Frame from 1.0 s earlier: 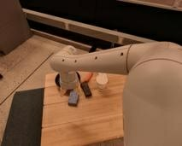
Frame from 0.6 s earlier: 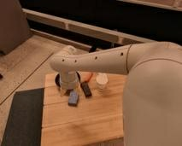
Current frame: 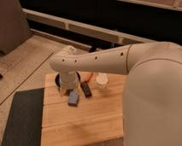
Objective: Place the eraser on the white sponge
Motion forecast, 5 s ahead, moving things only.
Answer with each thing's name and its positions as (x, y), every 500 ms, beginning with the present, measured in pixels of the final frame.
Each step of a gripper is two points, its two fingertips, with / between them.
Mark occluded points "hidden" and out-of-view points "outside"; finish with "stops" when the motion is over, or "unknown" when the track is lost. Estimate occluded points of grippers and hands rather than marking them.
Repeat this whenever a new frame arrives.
robot's right gripper: (63, 96)/(81, 94) (63, 96)/(81, 94) (63, 95)/(81, 93) (72, 86)/(88, 83) (74, 84)/(90, 81) (80, 85)/(96, 83) (83, 85)/(97, 83) (81, 88)/(94, 84) (81, 90)/(95, 86) stops

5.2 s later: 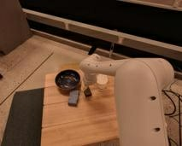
black eraser: (86, 89) (86, 89) (86, 89) (89, 90) (92, 91) (86, 90) (77, 91) (72, 93) (70, 95) (72, 96) (74, 97)
robot's right gripper: (82, 91)/(95, 86) (81, 92)/(93, 87) (82, 92)/(92, 88) (87, 90)/(89, 90) (91, 92)/(92, 92) (85, 90)/(86, 90) (76, 91)/(77, 91) (71, 93)/(72, 93) (69, 96)/(70, 95) (71, 100)/(79, 95) (68, 102)/(84, 93)

